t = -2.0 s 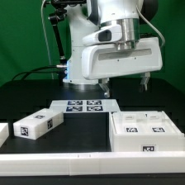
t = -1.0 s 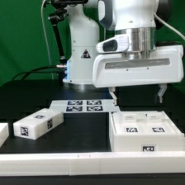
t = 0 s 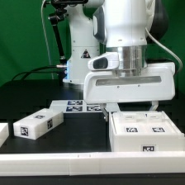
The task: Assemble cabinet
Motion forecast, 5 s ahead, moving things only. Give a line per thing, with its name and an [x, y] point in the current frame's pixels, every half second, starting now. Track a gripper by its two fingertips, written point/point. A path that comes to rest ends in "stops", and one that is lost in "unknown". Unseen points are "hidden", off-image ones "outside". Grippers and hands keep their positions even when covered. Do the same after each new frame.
white cabinet body with two doors: [145, 132] [145, 132] [145, 132] [144, 131] [144, 128] [144, 123] [143, 120] [141, 117] [141, 116] [143, 119] [143, 119]
gripper: [112, 122]/[146, 120] [115, 129]/[149, 126] [121, 130]/[150, 128] [132, 130]/[137, 129] [134, 128]/[134, 128] [133, 106]/[133, 106] [133, 103]/[133, 103] [131, 85]/[132, 85] [133, 83]/[133, 83] [130, 71]/[130, 71] [132, 71]/[134, 71]

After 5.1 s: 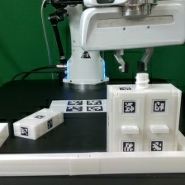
white rectangular cabinet top: [38, 123] [38, 123] [38, 123] [38, 123] [38, 123] [38, 123] [38, 123] [38, 123] [38, 123] [38, 123] [44, 117]
gripper: [128, 72]/[137, 71] [88, 78]/[122, 77] [58, 88]/[96, 87] [58, 89]/[95, 88] [35, 97]/[71, 98] [34, 98]/[69, 99] [18, 102]/[47, 105] [19, 104]/[48, 107] [27, 115]/[56, 120] [28, 119]/[56, 125] [30, 120]/[51, 124]

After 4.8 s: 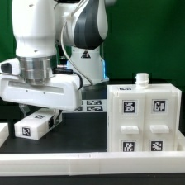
white cabinet body with two doors: [143, 119] [143, 119] [143, 119] [143, 119] [143, 119] [143, 119] [143, 119] [143, 119] [143, 119] [142, 119] [138, 119]
white rectangular cabinet top: [38, 123] [53, 108] [68, 94] [79, 82] [87, 73] [113, 57] [123, 57] [129, 60] [133, 63] [137, 66] [136, 70]
gripper: [30, 120]/[51, 123] [34, 117]/[55, 121] [54, 96]/[77, 97] [73, 79]/[98, 78] [75, 74]/[100, 74] [101, 55]/[129, 53] [107, 58]/[136, 57] [115, 57]/[147, 56] [117, 62]/[149, 62] [126, 68]/[159, 68] [119, 69]/[151, 69]

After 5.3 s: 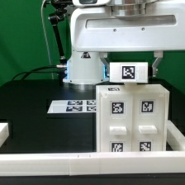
white cabinet body with two doors: [132, 119] [132, 119] [132, 119] [132, 119] [132, 119] [132, 119] [133, 120] [137, 120] [143, 120] [145, 120] [147, 119]
white rectangular cabinet top: [129, 73] [129, 74] [129, 75] [128, 76] [128, 77] [128, 77] [129, 77] [135, 77] [142, 77] [146, 77] [148, 78]
gripper: [115, 75]/[147, 75] [113, 76]/[150, 76] [109, 73]/[155, 72] [111, 67]/[157, 65] [106, 71]/[153, 68] [108, 76]/[152, 73] [115, 76]/[147, 74] [121, 76]/[150, 75] [131, 76]/[150, 75] [145, 75]/[149, 76] [154, 75]/[145, 79]

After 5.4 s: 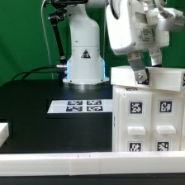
gripper: [156, 74]/[144, 79] [158, 61]/[150, 60] [148, 63]/[162, 58] [134, 65]/[170, 54] [132, 65]/[179, 53] [134, 67]/[180, 57] [138, 63]/[175, 57] [134, 72]/[167, 68] [132, 77]/[164, 72] [136, 77]/[160, 73] [131, 77]/[162, 73]

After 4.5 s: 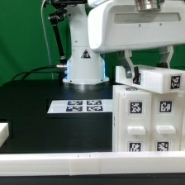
white rectangular cabinet top: [151, 79] [151, 79] [146, 79] [146, 79] [150, 78] [151, 79] [150, 80] stops
gripper: [136, 77]/[160, 73] [131, 77]/[162, 73] [131, 77]/[164, 73] [133, 77]/[163, 73] [142, 77]/[162, 74] [149, 77]/[154, 76] [154, 76]/[149, 77] [151, 70]/[151, 69] [152, 62]/[156, 57] [139, 63]/[171, 55] [140, 63]/[183, 52]

